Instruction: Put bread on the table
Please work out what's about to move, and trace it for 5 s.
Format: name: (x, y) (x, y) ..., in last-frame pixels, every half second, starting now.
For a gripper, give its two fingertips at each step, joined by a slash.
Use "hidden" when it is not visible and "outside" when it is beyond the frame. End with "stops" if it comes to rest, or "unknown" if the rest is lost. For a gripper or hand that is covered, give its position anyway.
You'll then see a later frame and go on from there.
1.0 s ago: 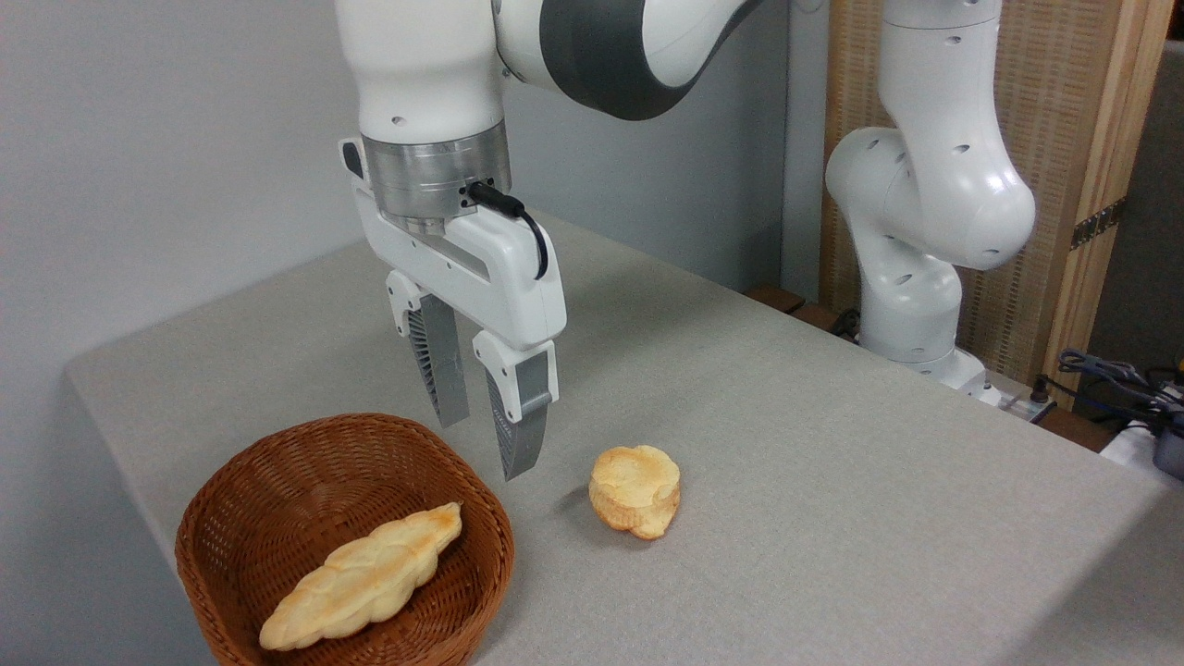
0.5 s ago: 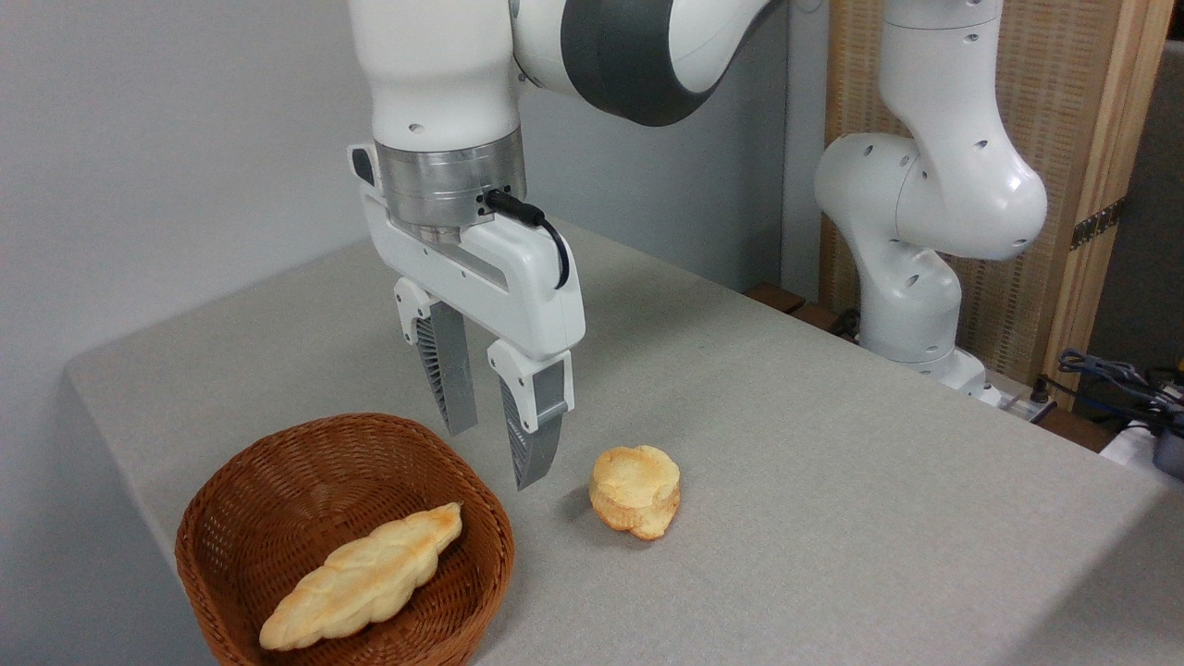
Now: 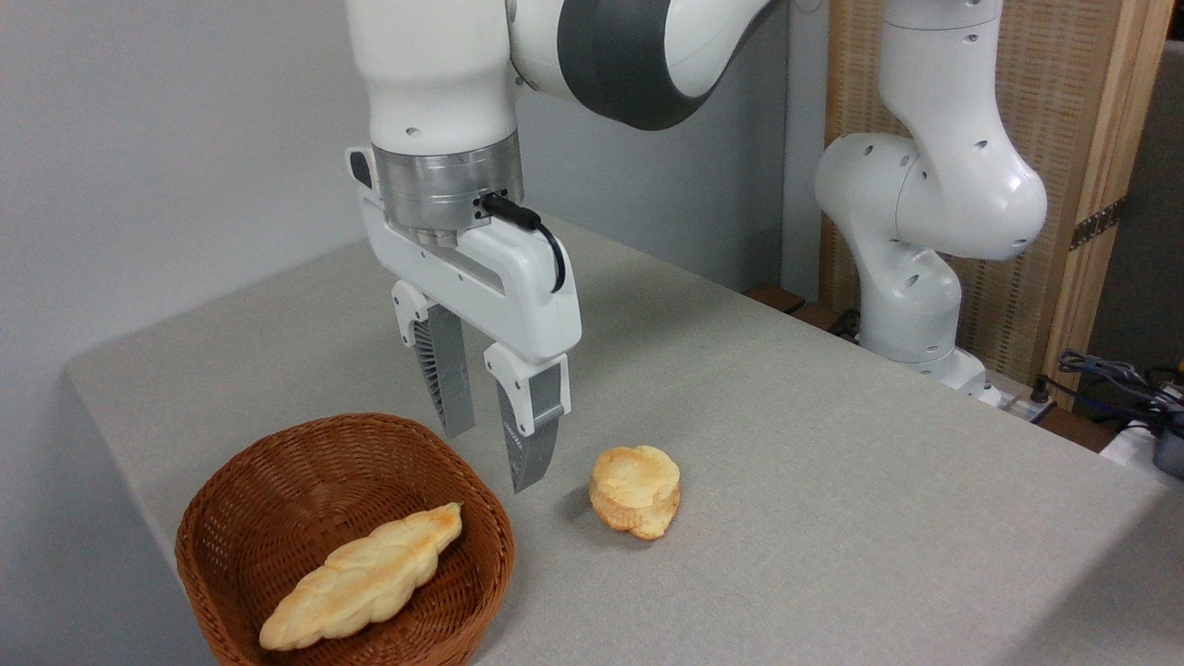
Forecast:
long golden bread: (363, 579) (363, 579) (361, 580) (352, 579) (342, 575) (340, 575) (334, 569) (361, 530) (454, 453) (548, 376) (553, 379)
robot gripper: (457, 433)/(524, 488) (377, 492)/(457, 542) (344, 540)/(430, 573) (328, 563)/(407, 593) (325, 561)/(397, 593) (333, 559)/(388, 587) (334, 552)/(374, 571) (359, 509)/(401, 528) (449, 436)/(489, 453) (538, 363)/(577, 377) (535, 364)/(594, 390)

